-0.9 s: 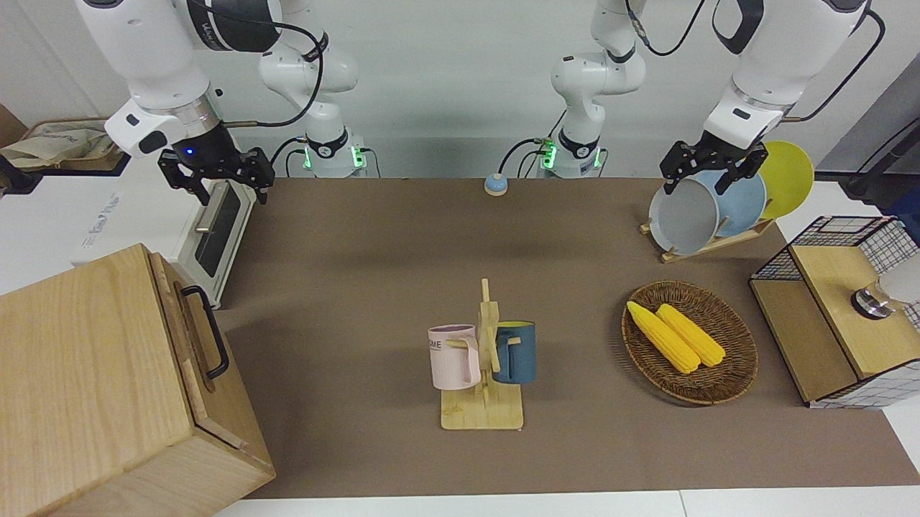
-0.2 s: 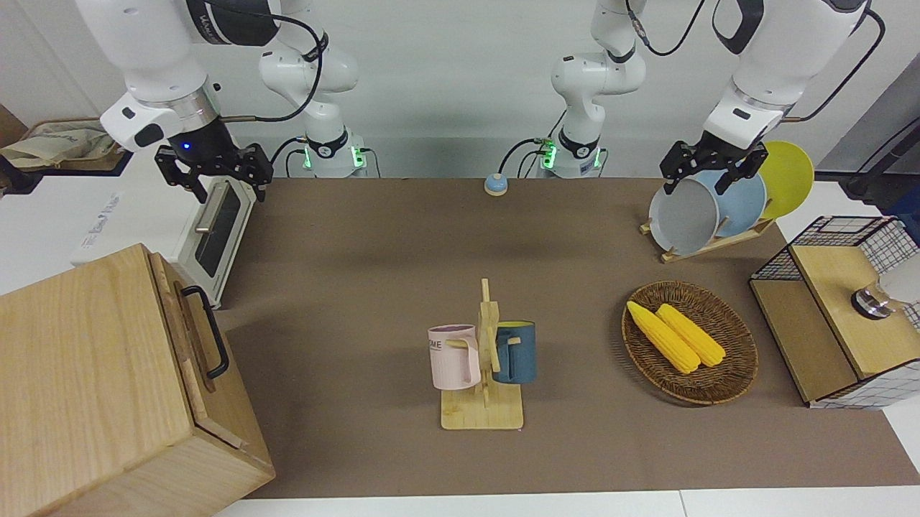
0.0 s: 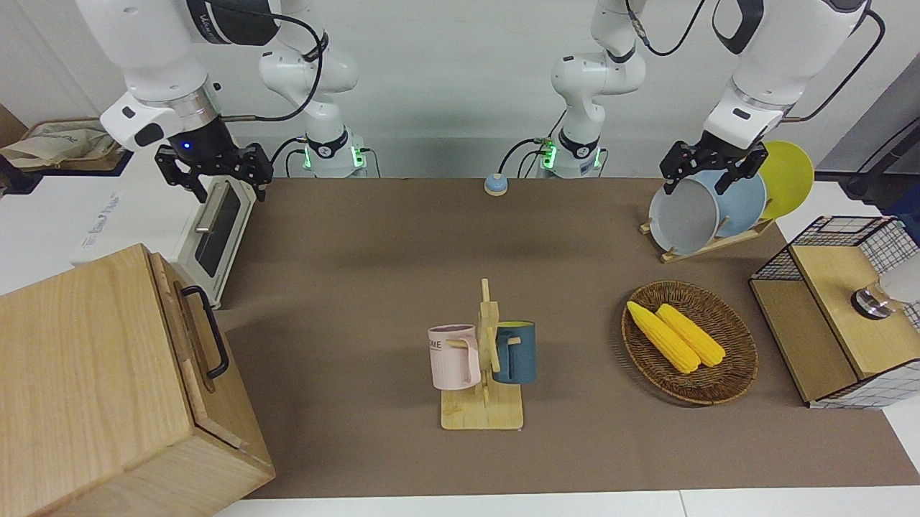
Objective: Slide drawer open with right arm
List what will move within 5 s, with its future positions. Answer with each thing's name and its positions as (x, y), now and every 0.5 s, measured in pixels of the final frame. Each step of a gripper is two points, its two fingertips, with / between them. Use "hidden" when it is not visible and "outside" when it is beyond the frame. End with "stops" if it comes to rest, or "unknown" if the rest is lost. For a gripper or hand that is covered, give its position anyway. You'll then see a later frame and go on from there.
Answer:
wooden drawer with black handle: (118, 385) (118, 385) (118, 385) (118, 385) (118, 385) (118, 385) (118, 385) (118, 385) (118, 385) (118, 385) (139, 375)
left gripper: (203, 200)/(263, 200) (199, 198)/(262, 200) (201, 197)/(269, 201) (208, 211)/(272, 225) (242, 241)/(290, 268) (239, 256)/(283, 280) (220, 294)/(252, 317) (201, 301)/(227, 329) (199, 313)/(217, 333) (201, 325)/(210, 336) (223, 317)/(230, 327)

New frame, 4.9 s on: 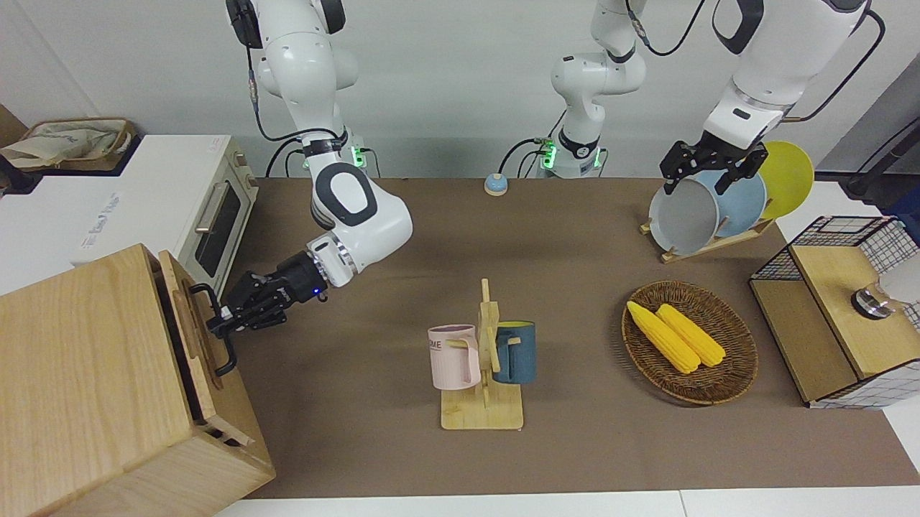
wooden drawer with black handle: (126, 381) (174, 360) (221, 339) (260, 320) stops
small green packet: hidden hidden (275, 293) (309, 277) stops
left gripper: (210, 323)/(217, 333) (260, 302)/(267, 312) (311, 280)/(317, 290) (351, 263)/(357, 273) (360, 252)/(369, 272) (365, 237)/(380, 271) (365, 225)/(391, 255) (364, 213)/(402, 239) (337, 194)/(387, 215) (280, 180)/(339, 191) (252, 181)/(312, 185)

